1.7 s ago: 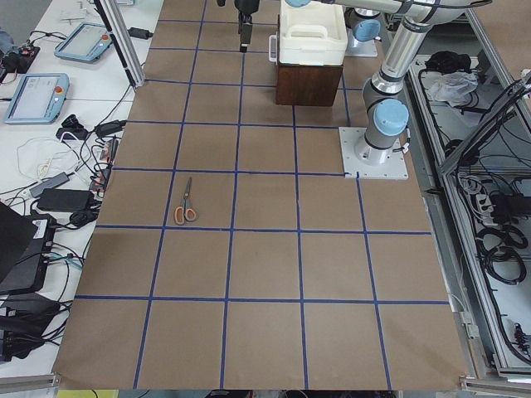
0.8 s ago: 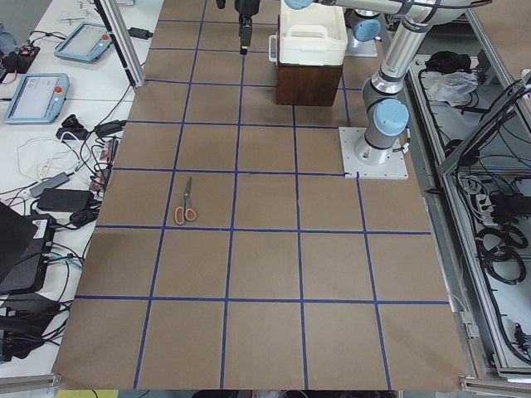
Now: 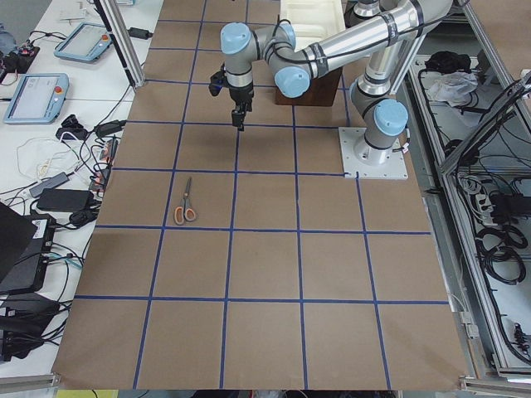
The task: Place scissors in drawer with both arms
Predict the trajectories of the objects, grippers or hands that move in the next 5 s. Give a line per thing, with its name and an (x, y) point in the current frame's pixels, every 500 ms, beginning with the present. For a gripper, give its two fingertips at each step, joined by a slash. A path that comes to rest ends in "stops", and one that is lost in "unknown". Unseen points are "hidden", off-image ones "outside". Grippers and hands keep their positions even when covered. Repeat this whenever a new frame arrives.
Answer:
robot's left gripper: (242, 130)/(249, 112) (227, 166)/(243, 150) (205, 181)/(227, 172) (184, 189)/(206, 186) (180, 194)/(200, 194) (183, 198)/(201, 198) (183, 199)/(201, 200) (181, 197)/(199, 198) (182, 198)/(200, 199) (182, 199)/(200, 200) (183, 202)/(201, 203)
robot's right gripper: (233, 1)/outside (236, 25)/(254, 18) (241, 44)/(260, 39) (248, 52)/(266, 46) (253, 53)/(271, 46) (254, 54)/(271, 47) (255, 56)/(272, 48) (255, 57)/(272, 49) stops

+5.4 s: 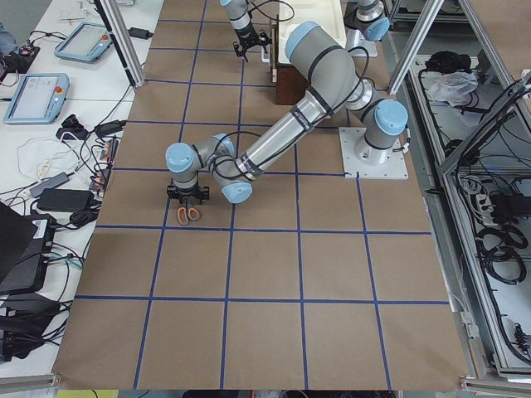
orange-handled scissors: (188, 205) (189, 205) (190, 205) (196, 193) (207, 170) (219, 147) (233, 102) (247, 56) (253, 36) (250, 44) (247, 53)
wooden drawer with white handle: (290, 55) (284, 55) (279, 55) (274, 55) (270, 55) (266, 55) (263, 55) (259, 55) (257, 55) stops
robot's left gripper: (183, 201)/(201, 202) (183, 201)/(200, 201) (187, 201)/(197, 202) (187, 200)/(196, 200) (194, 185)/(202, 183) (211, 149)/(217, 143) (226, 91)/(228, 84) (240, 50)/(240, 44) (252, 42)/(255, 36) (248, 51)/(255, 47) (240, 57)/(249, 54)
robot's right gripper: (249, 62)/(266, 54) (243, 61)/(261, 54) (237, 61)/(255, 54) (233, 61)/(251, 54) (228, 60)/(246, 54) (225, 59)/(243, 53) (221, 59)/(239, 54) (218, 59)/(236, 53) (216, 57)/(234, 51) stops

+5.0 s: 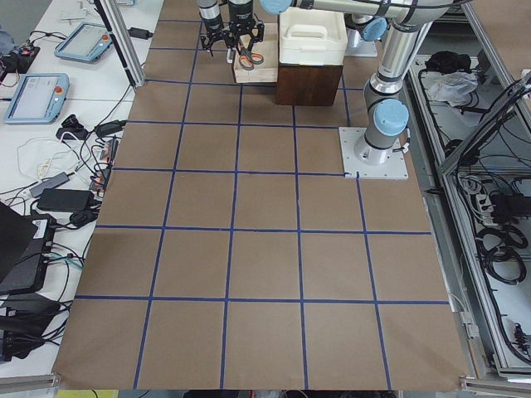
orange-handled scissors: (246, 54) (244, 50) (242, 46) (247, 43) (255, 42) (256, 45) (257, 48) (258, 52) (258, 56) stops
robot's left gripper: (240, 56)/(249, 54) (241, 54)/(251, 53) (237, 47)/(246, 47) (242, 45)/(251, 45) (253, 42)/(260, 42) (254, 47)/(261, 46) (254, 50)/(261, 49) (252, 47)/(267, 46) (245, 35)/(266, 34) (226, 27)/(247, 22) (215, 37)/(230, 29)
robot's right gripper: (214, 57)/(232, 51) (215, 41)/(233, 36) (217, 22)/(232, 13) (220, 4)/outside outside outside outside outside stops

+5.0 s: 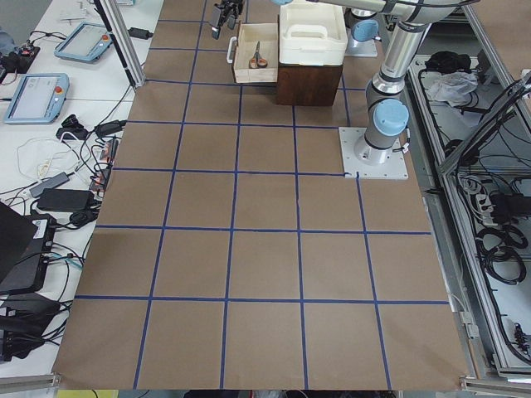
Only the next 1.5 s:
robot's left gripper: (215, 39)/(229, 30) (233, 48)/(236, 33) (246, 48)/(244, 30) (253, 51)/(252, 35)

